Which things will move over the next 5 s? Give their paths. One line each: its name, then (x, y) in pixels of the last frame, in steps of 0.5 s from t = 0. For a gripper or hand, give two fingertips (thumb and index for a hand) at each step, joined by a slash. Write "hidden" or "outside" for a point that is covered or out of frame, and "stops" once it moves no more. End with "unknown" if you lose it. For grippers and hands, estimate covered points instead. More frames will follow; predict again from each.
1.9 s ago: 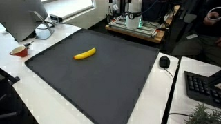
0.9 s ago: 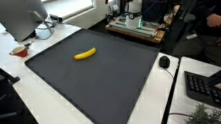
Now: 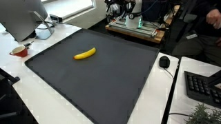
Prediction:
human hand on the left: (219, 14)/(216, 27) (219, 23)/(216, 33) (213, 22)/(203, 31) (206, 23)/(204, 31) (208, 19)/(200, 26) (211, 17)/(210, 25) (206, 16)/(209, 23) (210, 17)/(211, 25) (209, 19)/(210, 26) (206, 21)/(201, 28) (212, 24)/(208, 32)
gripper: (107, 11)/(121, 17) (110, 17)/(121, 22) (108, 26)/(117, 27) (106, 28)/(114, 27) (103, 34)/(108, 30) (101, 35)/(106, 31) (99, 38)/(100, 32) (95, 37)/(94, 30) (98, 39)/(95, 33) (103, 41)/(97, 35) (102, 41)/(96, 35)

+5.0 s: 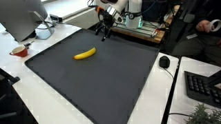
yellow banana: (85, 54) (85, 54) (85, 54) (85, 54) (85, 54) (85, 53) (85, 51) (85, 51) (85, 50) (83, 46) (83, 43)
human hand on the left: (212, 24)/(208, 32) (208, 30)/(202, 37) (206, 32)/(200, 39) (204, 34)/(198, 40) (203, 35)/(196, 41) (205, 34)/(198, 40) (206, 33)/(200, 39) (208, 32)/(202, 39) (212, 23)/(208, 31) (218, 18)/(215, 27) (216, 21)/(211, 30)
gripper: (102, 41)/(96, 35) (104, 45)/(97, 39) (101, 49)/(97, 43) (98, 52)/(94, 46) (96, 53)/(93, 48) (95, 54)/(93, 51) (94, 53)/(94, 52) (94, 53)/(94, 52) (95, 53)/(94, 52) (94, 49)/(93, 48) (95, 46)/(94, 45)

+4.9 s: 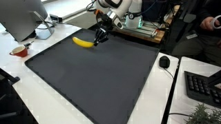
yellow banana: (83, 43) (84, 44) (85, 45) (85, 46) (85, 46) (85, 46) (85, 46) (86, 48) (86, 52) (86, 54) (86, 54)
human hand on the left: (216, 21)/(211, 29) (213, 25)/(208, 32) (211, 26)/(206, 34) (211, 26)/(206, 34) (211, 26)/(206, 34) (211, 27)/(206, 34) (211, 27)/(205, 34) (207, 33)/(201, 39) (205, 35)/(200, 41) (207, 33)/(200, 40) outside
gripper: (95, 46)/(94, 45) (96, 46)/(95, 45) (97, 48)/(96, 47) (97, 48)/(96, 48) (97, 48)/(96, 48) (97, 48)/(96, 48) (97, 48)/(96, 48) (97, 50)/(97, 49) (96, 54)/(96, 53) (97, 56)/(96, 54) (100, 55)/(97, 51)

